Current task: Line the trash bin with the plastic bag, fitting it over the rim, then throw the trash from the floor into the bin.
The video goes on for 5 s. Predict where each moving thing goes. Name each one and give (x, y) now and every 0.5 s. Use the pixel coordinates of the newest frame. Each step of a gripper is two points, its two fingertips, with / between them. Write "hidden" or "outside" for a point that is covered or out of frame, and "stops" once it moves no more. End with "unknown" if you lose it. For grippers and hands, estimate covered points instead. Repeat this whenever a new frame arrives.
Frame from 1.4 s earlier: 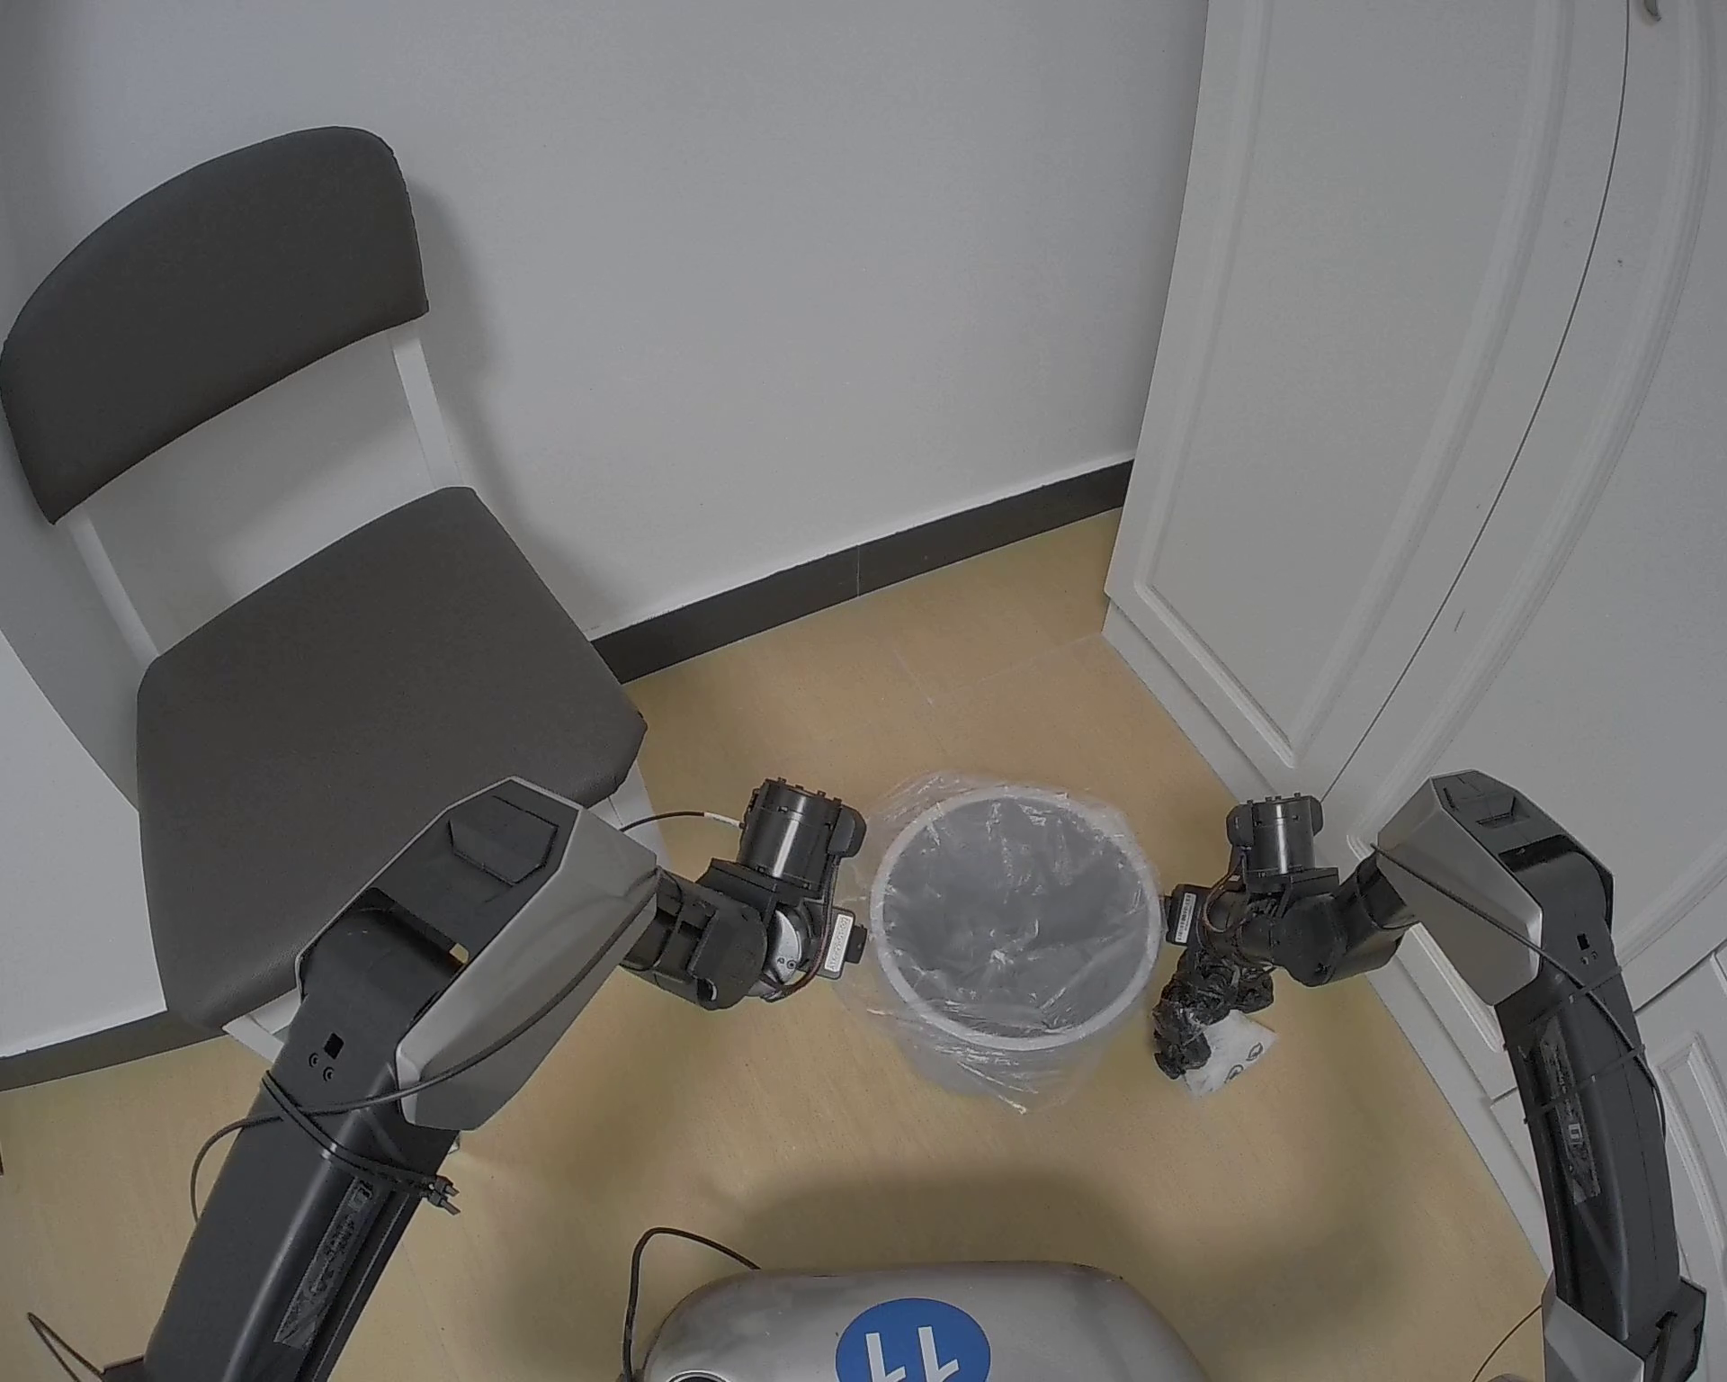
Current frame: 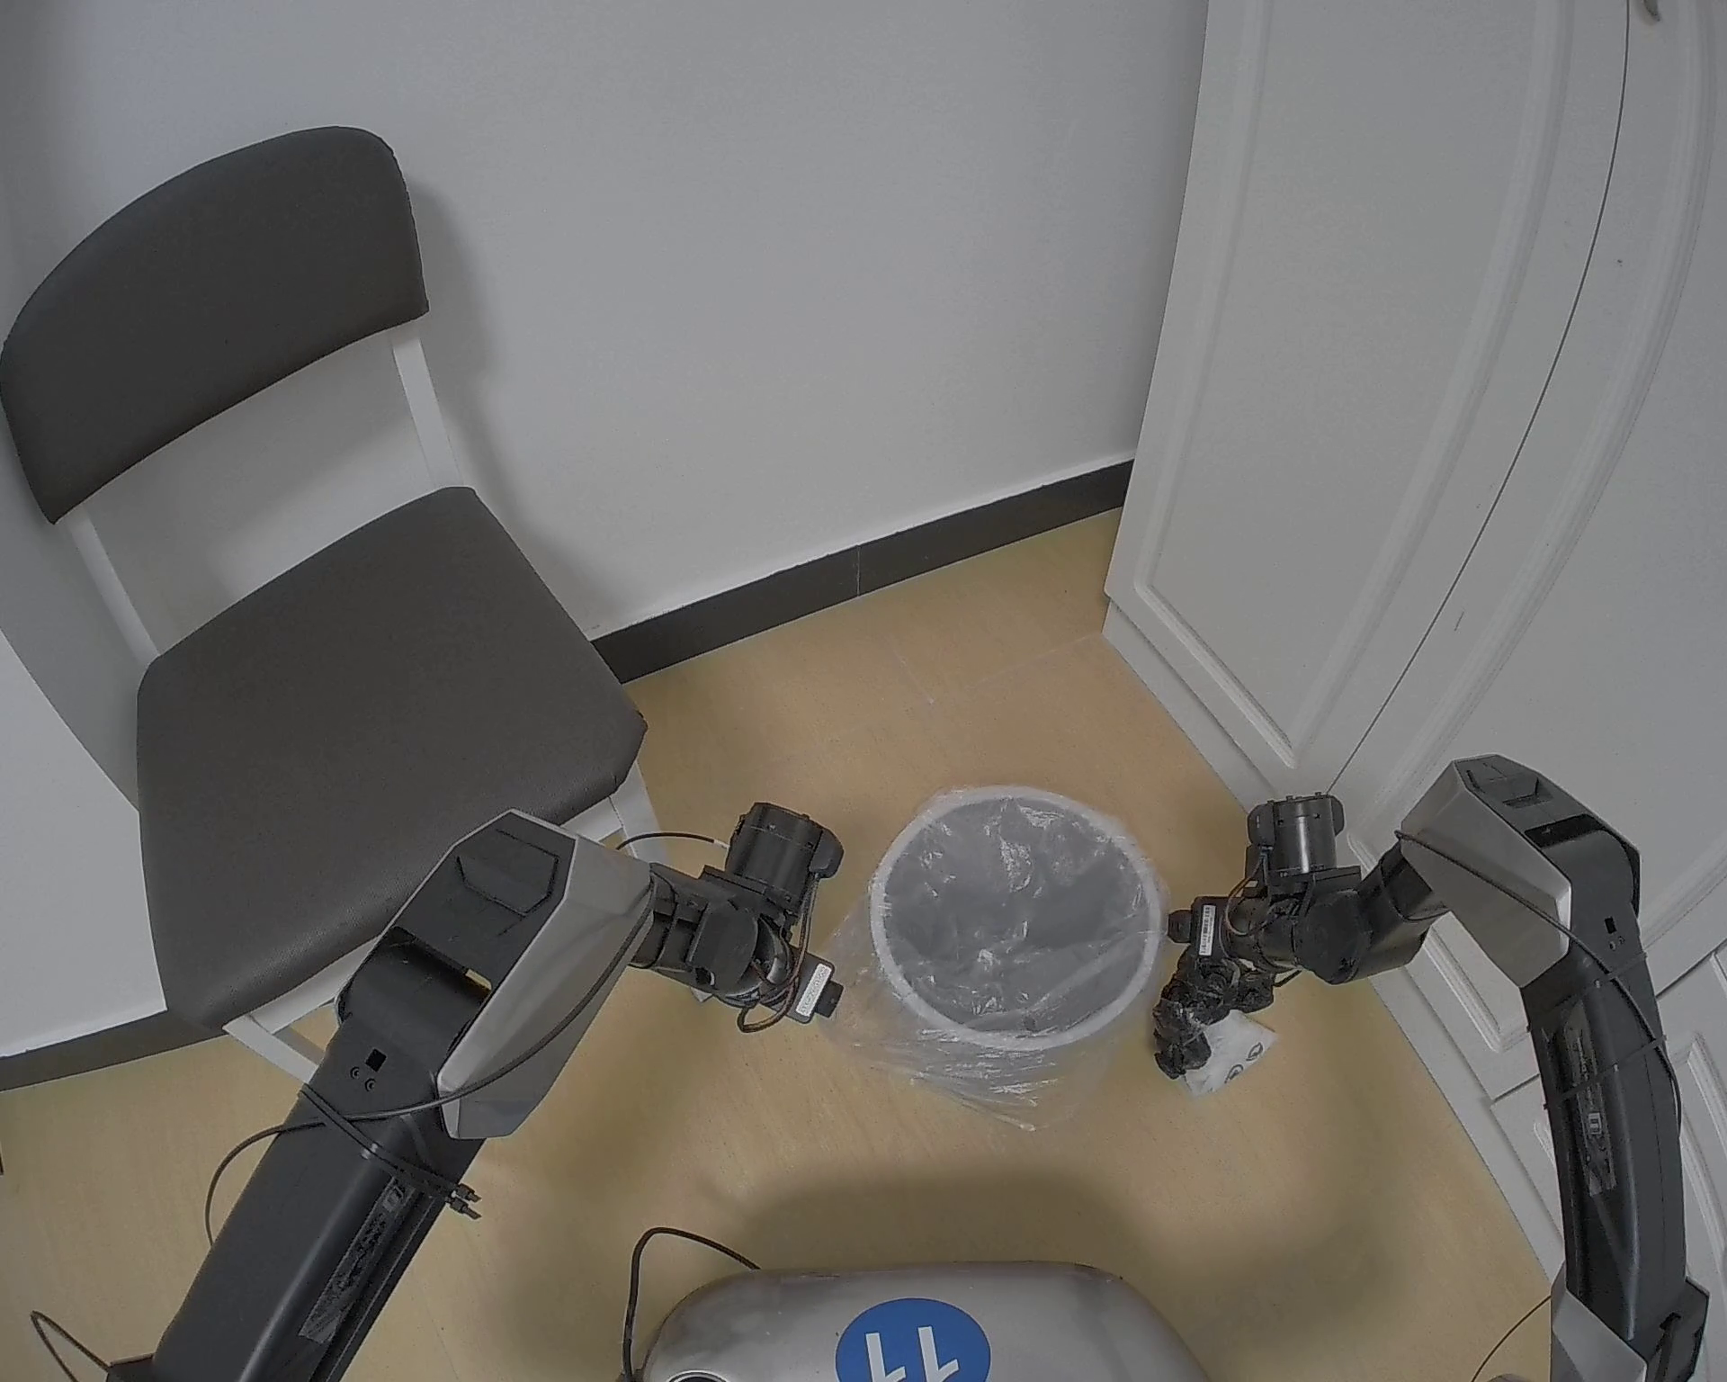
robot's left gripper: (723, 948)/(820, 994) (715, 941)/(814, 985) (744, 917)/(849, 953) (730, 919)/(843, 954) (722, 910)/(848, 939) (703, 865)/(847, 892) (648, 802)/(806, 820) (644, 789)/(808, 812) (654, 803)/(818, 830) stops
robot's right gripper: (1170, 923)/(1260, 924) (1203, 935)/(1292, 928) (1153, 928)/(1242, 926) (1164, 937)/(1253, 933) (1214, 890)/(1307, 871) (1116, 894)/(1226, 873) (1078, 946)/(1190, 924) (1078, 991)/(1189, 959) (1084, 1026)/(1195, 981) (1082, 1062)/(1191, 1007) (1091, 1007)/(1204, 960)

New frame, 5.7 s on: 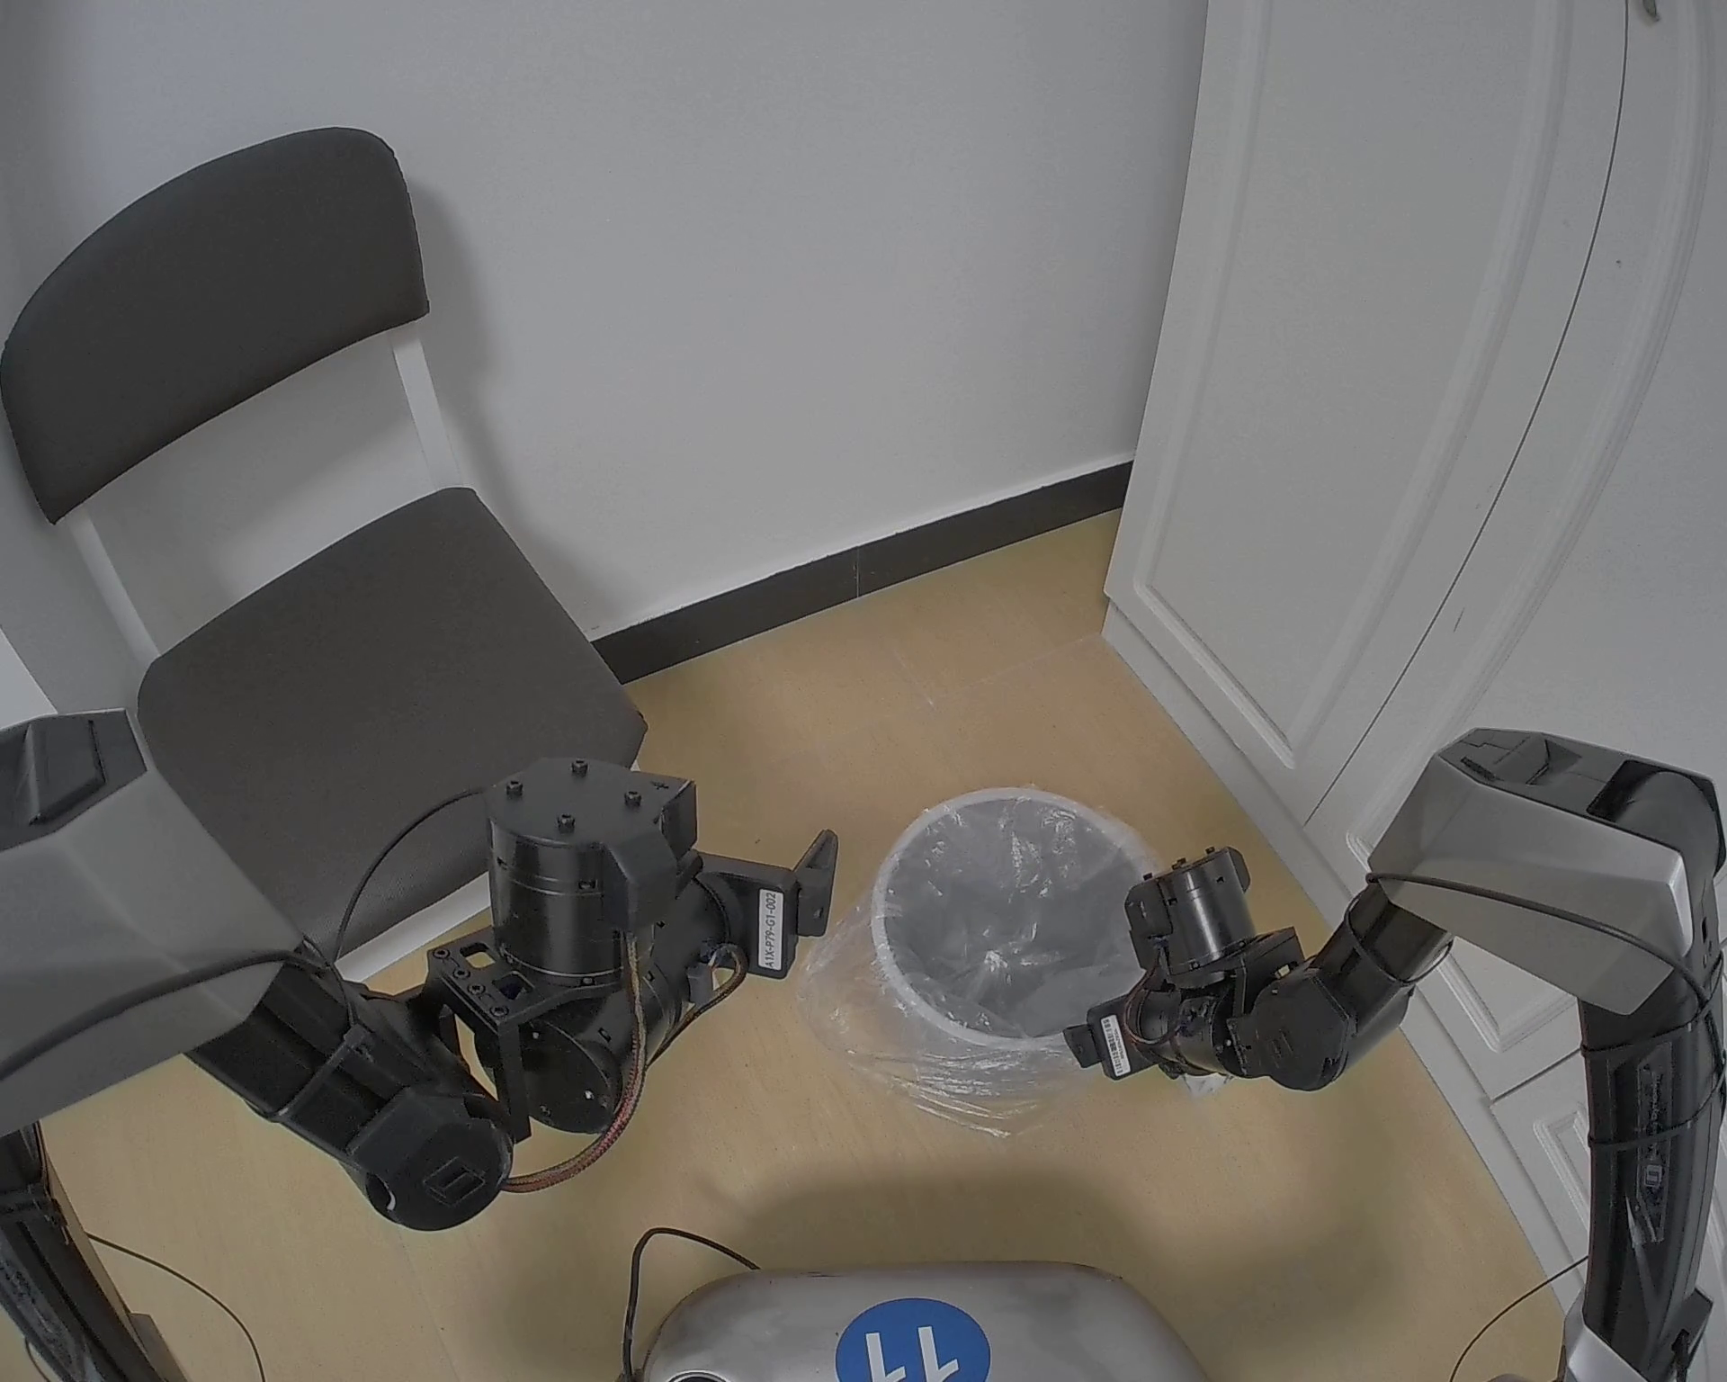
robot's left gripper: (656, 811)/(820, 839) (658, 805)/(823, 832) (658, 807)/(824, 834) (660, 806)/(825, 833) (666, 813)/(831, 841) (673, 816)/(846, 850) (628, 754)/(812, 785) (585, 718)/(765, 739) (585, 719)/(765, 741) (585, 725)/(765, 747) (591, 731)/(770, 755)
robot's right gripper: (1076, 1030)/(1187, 985) (1073, 1054)/(1183, 1004) (1063, 1065)/(1171, 1019) (1070, 1060)/(1176, 1019) (1065, 1068)/(1171, 1025) (1072, 1080)/(1180, 1021) (1111, 989)/(1225, 930) (1200, 845)/(1305, 822) (1185, 837)/(1282, 834) (1168, 867)/(1261, 871) (1140, 894)/(1230, 906)

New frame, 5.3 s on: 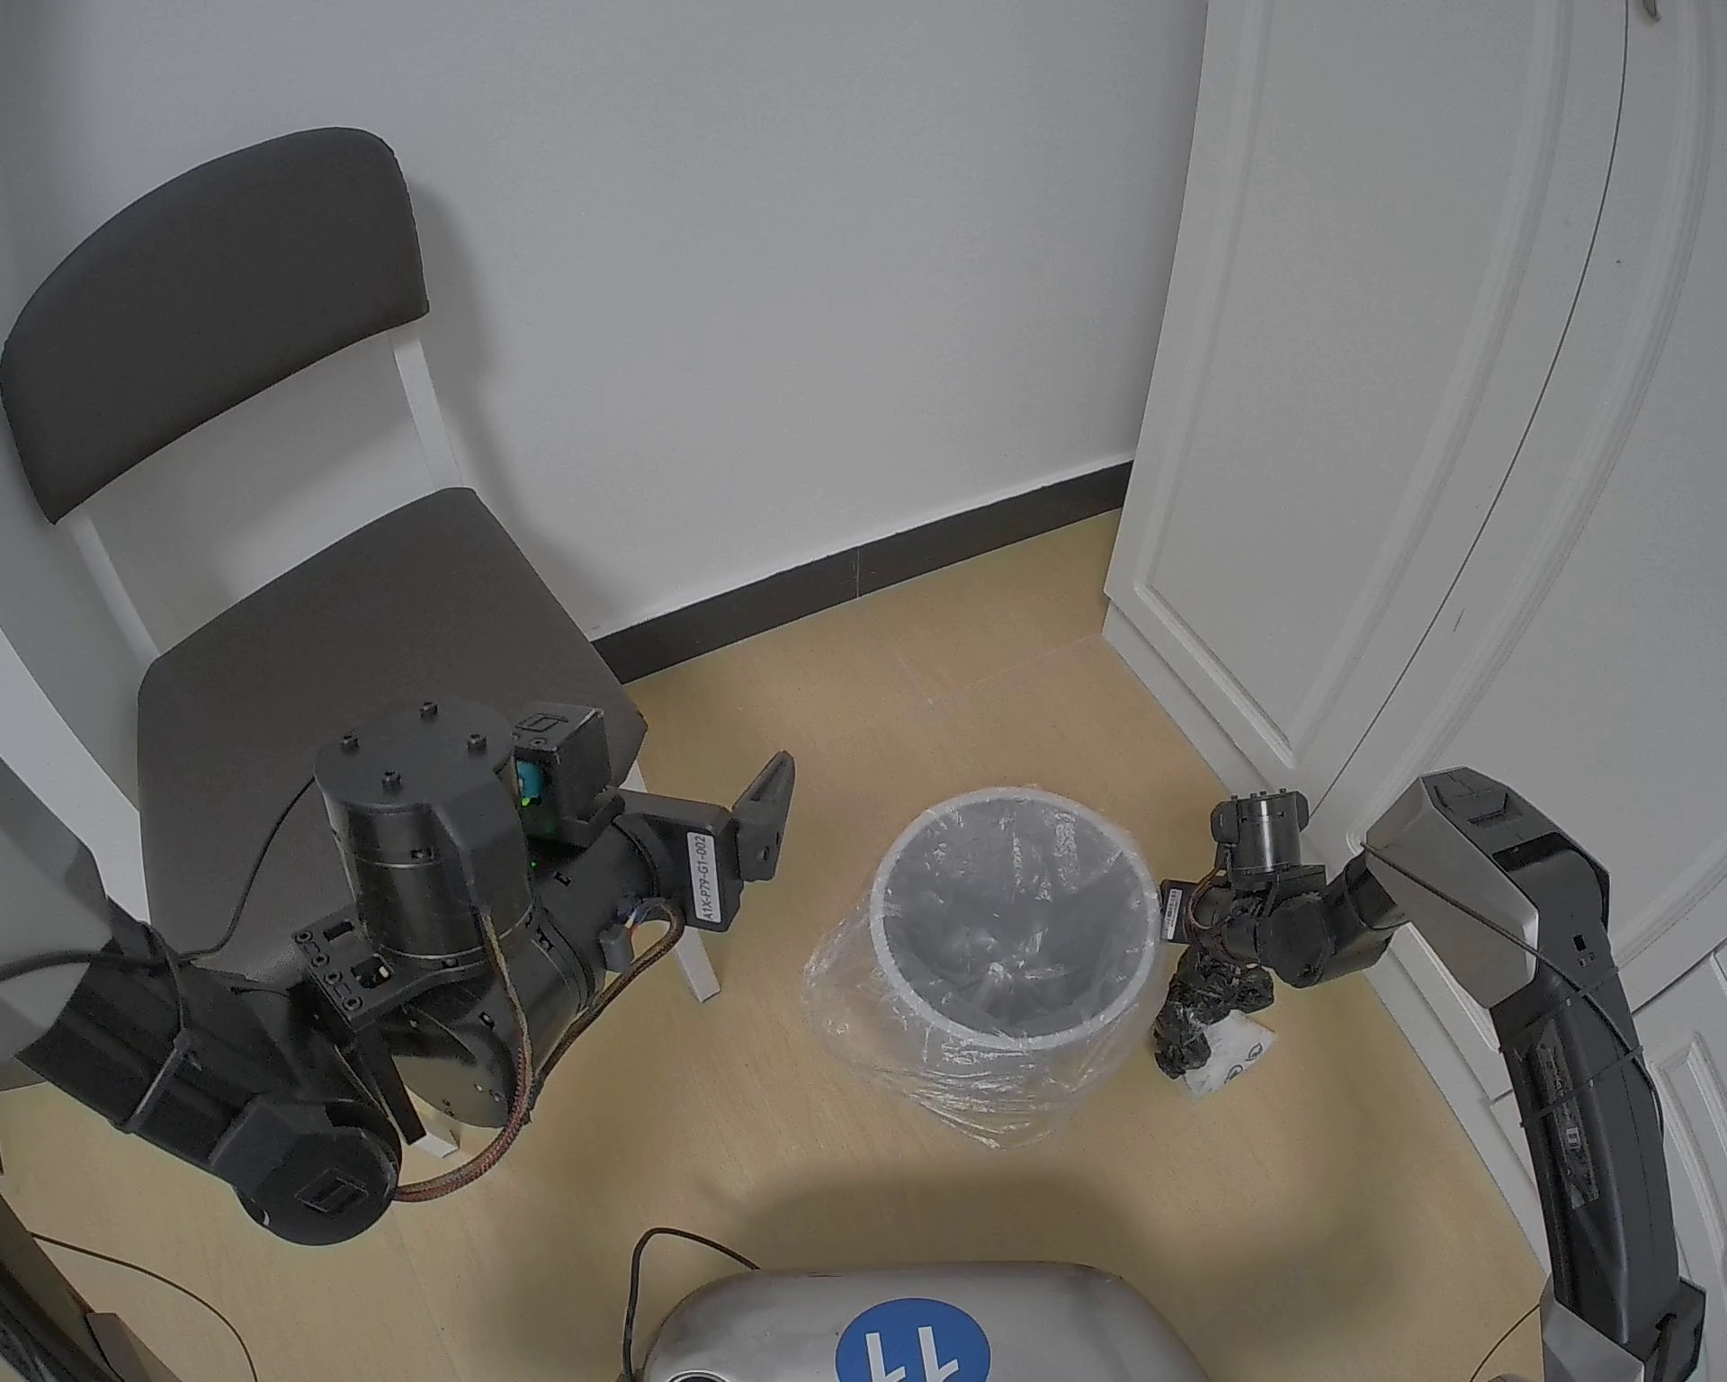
robot's left gripper: (597, 738)/(776, 762) (599, 742)/(778, 767) (607, 752)/(785, 780) (611, 757)/(789, 785) (621, 766)/(798, 796) (622, 768)/(799, 799) (629, 761)/(811, 791) (626, 765)/(808, 797) (616, 805)/(791, 835) (516, 836)/(689, 850) (491, 840)/(660, 852)
robot's right gripper: (1135, 902)/(1224, 913) (1151, 903)/(1241, 914) (1182, 873)/(1274, 881) (1173, 824)/(1261, 842) (1131, 879)/(1219, 893) (1153, 879)/(1242, 894) (1215, 859)/(1306, 864) (1208, 887)/(1299, 887) (1183, 913)/(1271, 922) (1163, 929)/(1250, 943) (1166, 952)/(1254, 965)

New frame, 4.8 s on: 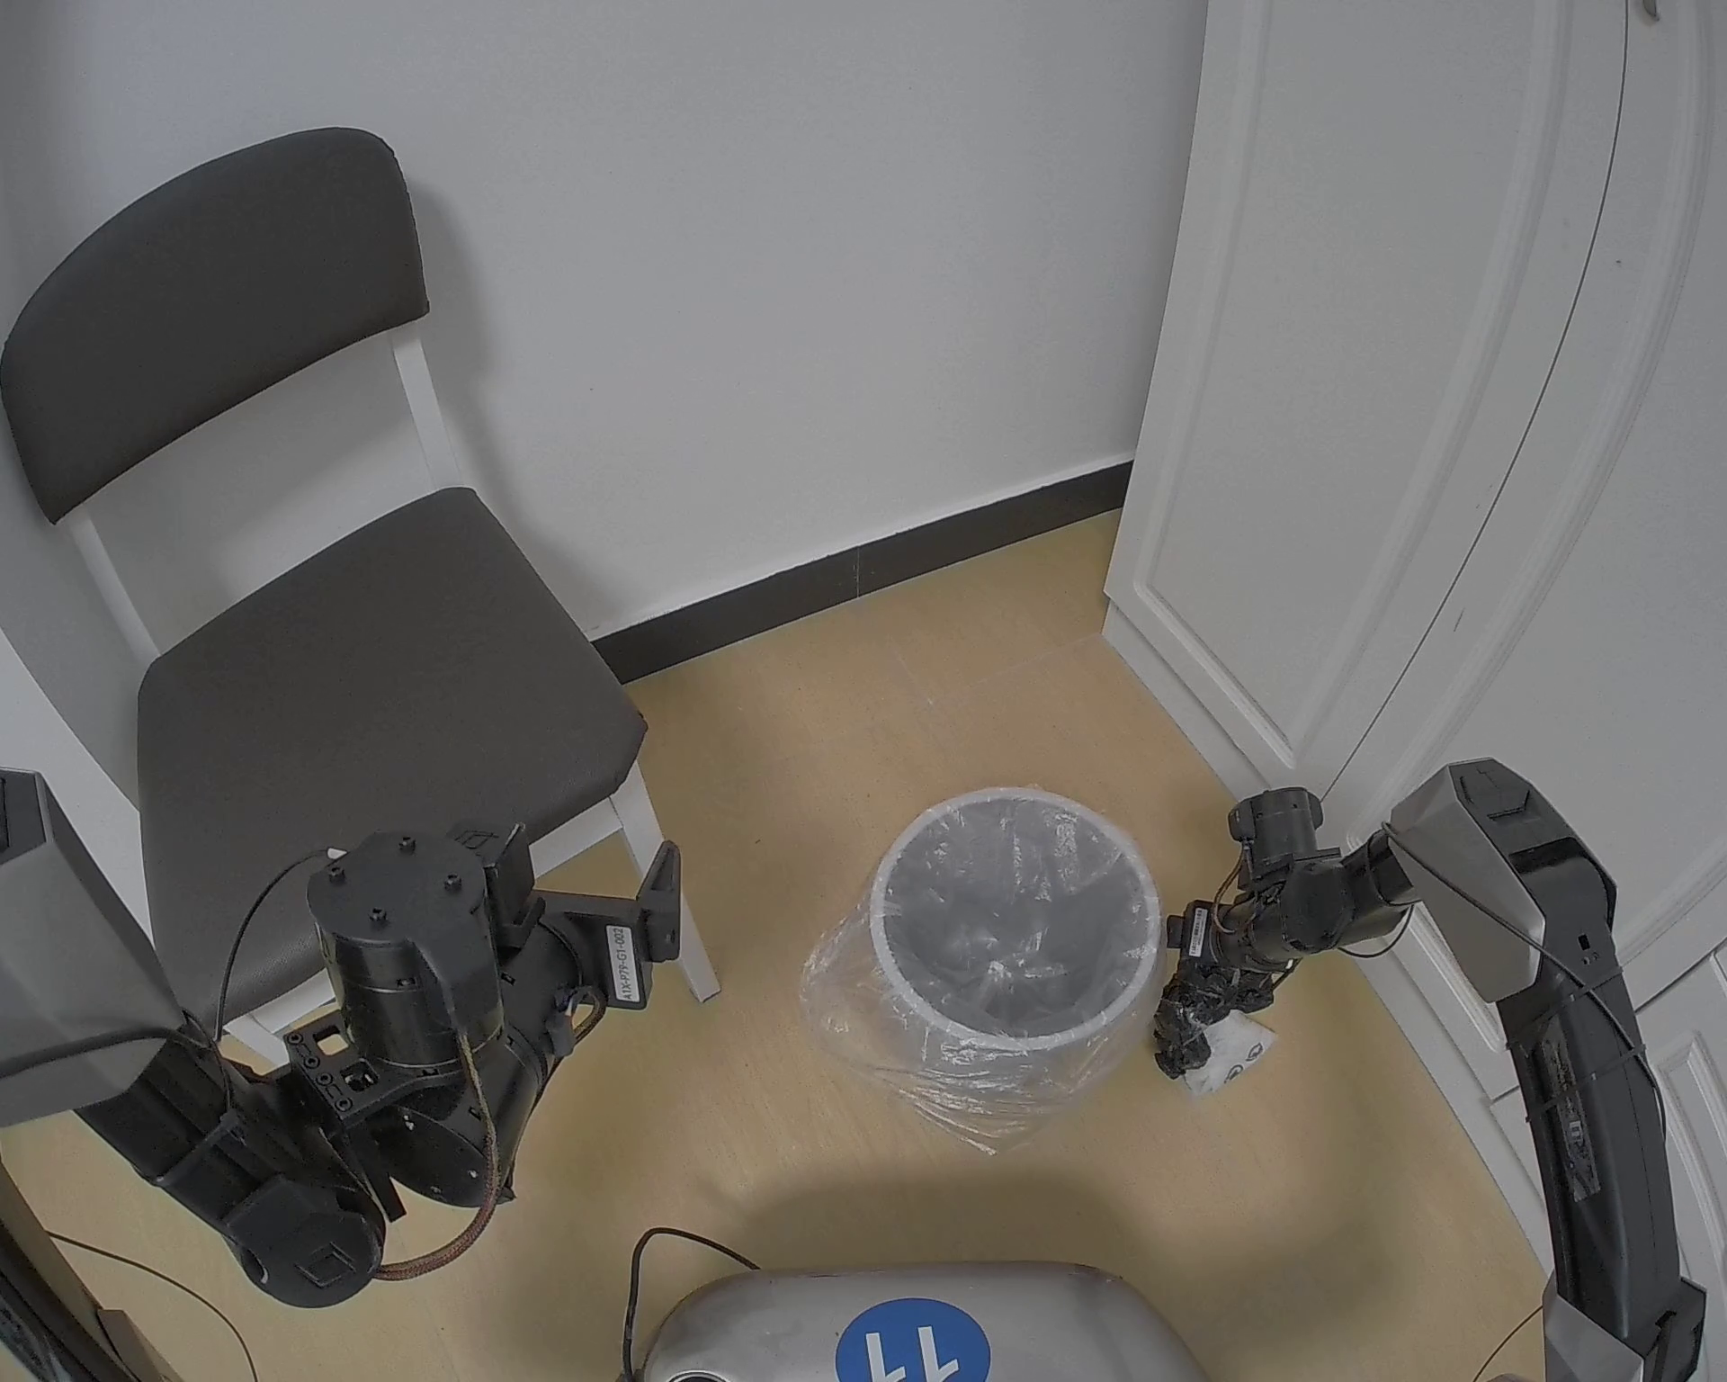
crumpled black and white wrapper: (1212, 1012) (1212, 1012) (1212, 1015) (1212, 1015) (1215, 1012) (1220, 994) (1233, 916) (1247, 838) (1219, 810) (1164, 814) (1103, 828)
robot's left gripper: (493, 838)/(663, 850) (493, 841)/(662, 854) (494, 844)/(664, 858) (495, 851)/(664, 865) (484, 854)/(653, 867) (493, 876)/(665, 887) (484, 881)/(657, 891) (499, 778)/(681, 788) (505, 592)/(705, 594) (415, 526)/(618, 508) (399, 517)/(602, 495)
robot's right gripper: (1165, 941)/(1252, 954) (1170, 962)/(1259, 973) (1175, 968)/(1264, 978) (1224, 967)/(1229, 967) (1244, 965)/(1249, 965) (1235, 954)/(1240, 955) (1208, 877)/(1212, 880) (1240, 828)/(1245, 829) (1342, 691)/(1347, 692) (1259, 677)/(1265, 676) (1143, 775)/(1149, 774)

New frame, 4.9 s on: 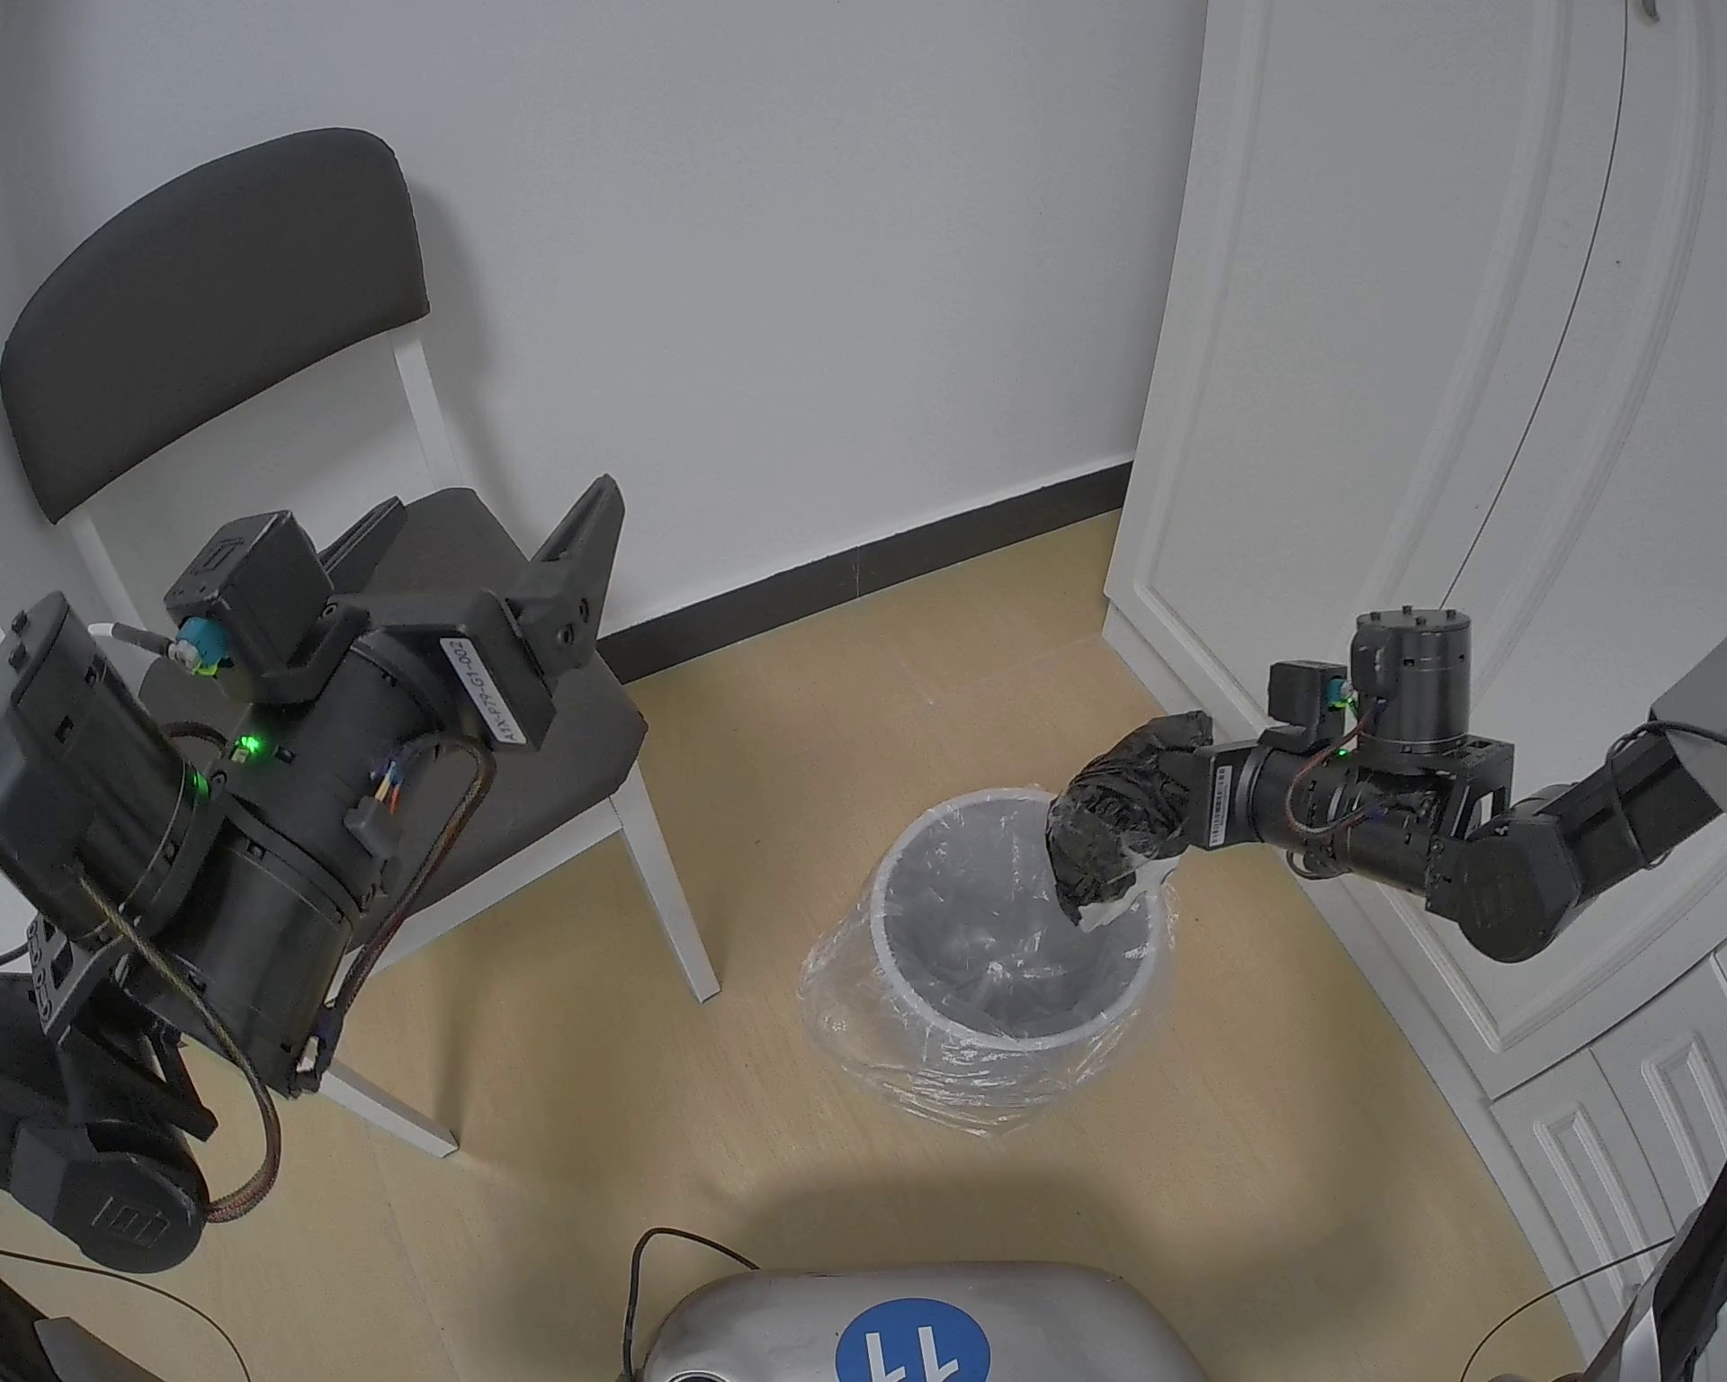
crumpled black and white wrapper: (1120, 818) (1036, 867) (1015, 912) (1004, 903) (992, 893) (999, 914) (1005, 931) (1013, 942) (1013, 946) (994, 950) (982, 953)
robot's left gripper: (398, 515)/(601, 493) (416, 537)/(621, 524) (426, 546)/(630, 537) (444, 560)/(647, 556) (443, 559)/(647, 553) (442, 559)/(646, 554) (441, 559)/(645, 554) (441, 559)/(645, 553) (441, 558)/(645, 553) (439, 556)/(643, 550) (431, 573)/(634, 571)
robot's right gripper: (1165, 758)/(1171, 757) (1074, 817)/(1080, 817) (1046, 869)/(1051, 868) (1028, 845)/(1033, 845) (1018, 828)/(1024, 829) (1024, 887)/(1030, 887) (1030, 892)/(1035, 892) (1020, 898)/(1033, 899) (963, 864)/(1062, 871) (947, 815)/(1046, 831) (1030, 823)/(1144, 808)

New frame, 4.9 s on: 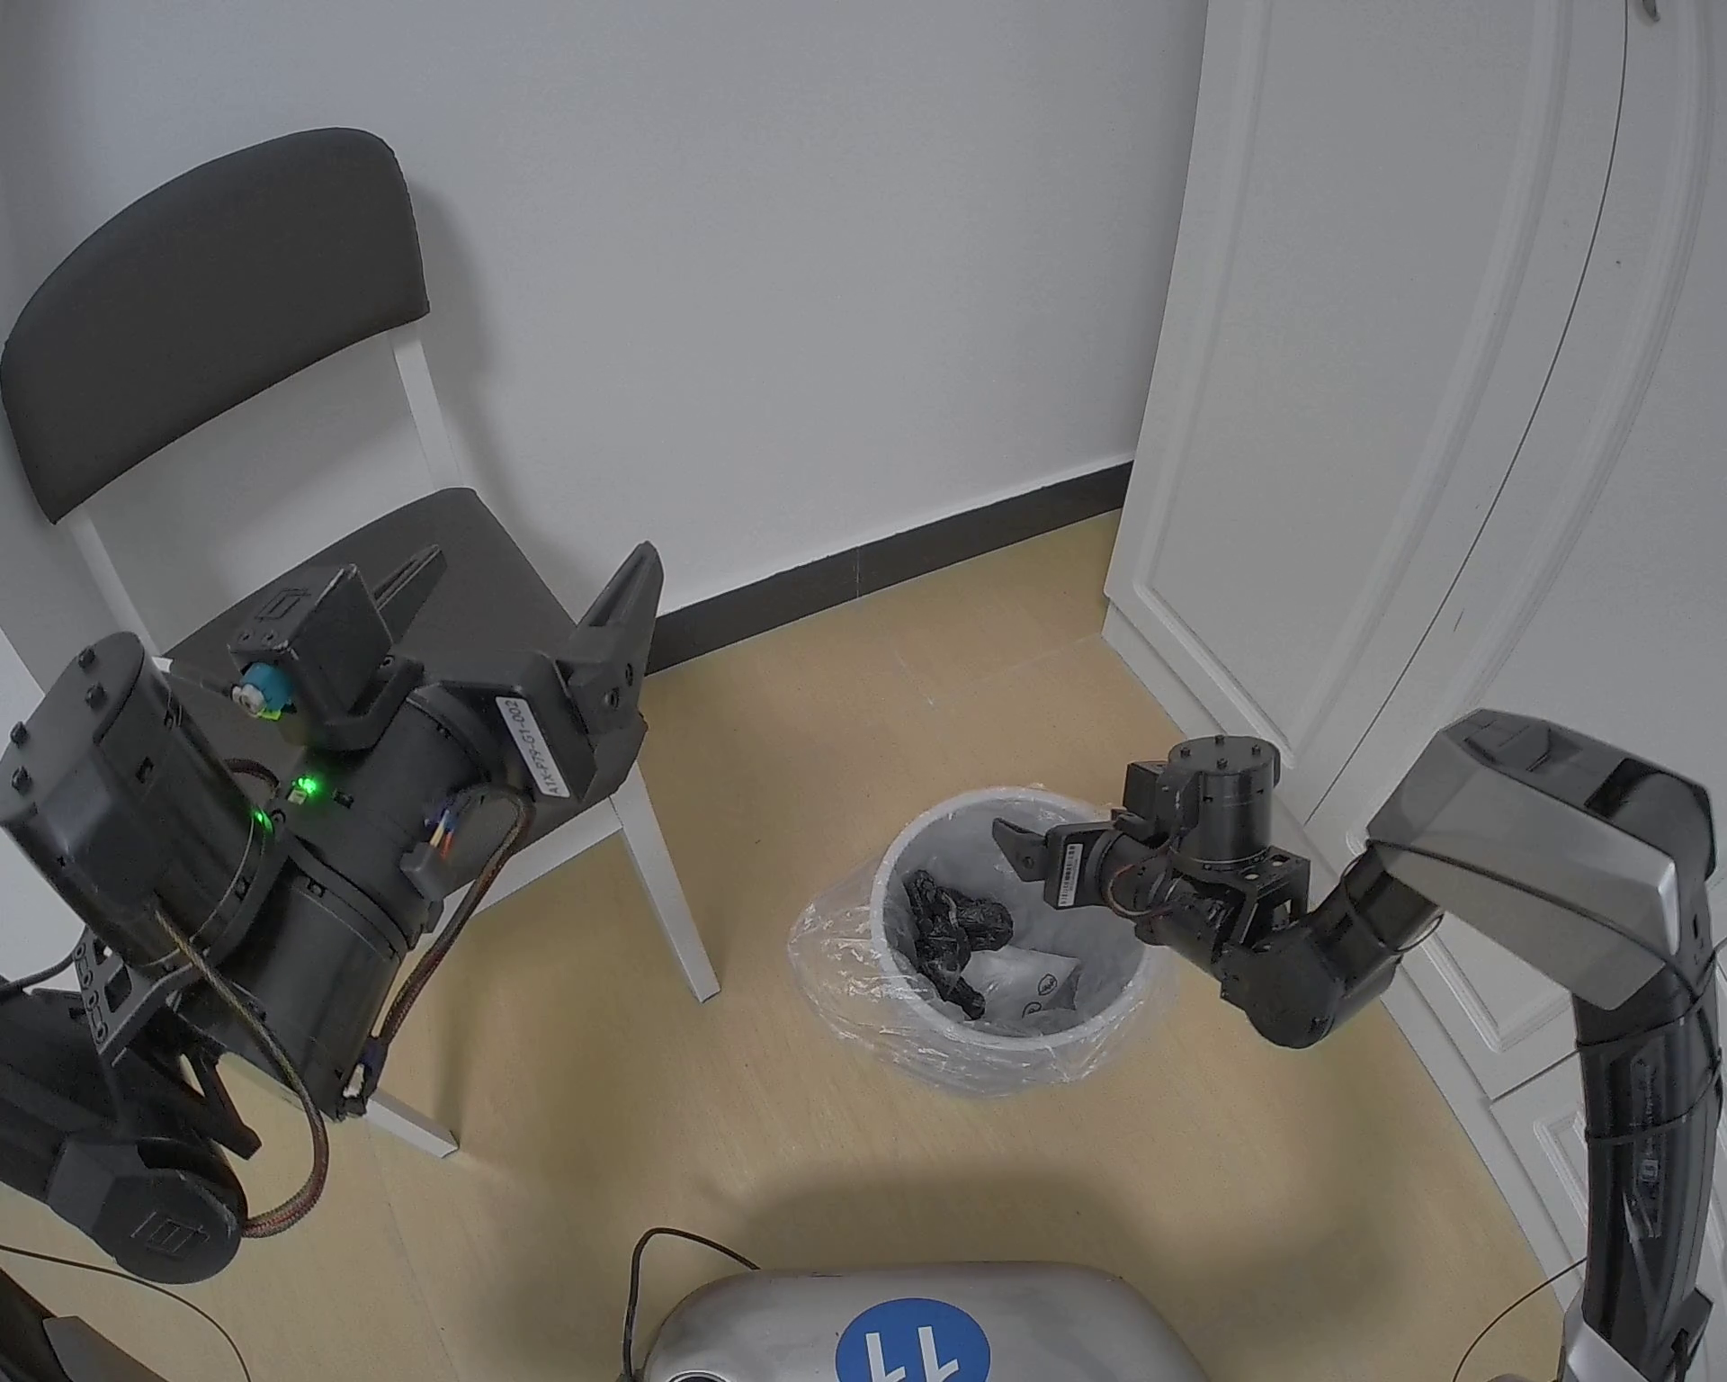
robot's left gripper: (437, 563)/(640, 559) (310, 617)/(496, 635) (123, 650)/(278, 640) (8, 573)/(152, 525) outside/(2, 578) outside outside outside outside/(79, 1125) (39, 1132)/(159, 1188) (72, 1157)/(193, 1216)
robot's right gripper: (1002, 823)/(1113, 814) (1162, 774)/(1285, 740) (1332, 624)/(1457, 620) (1595, 536)/(1689, 575) outside outside outside outside outside outside (1706, 1078)/outside

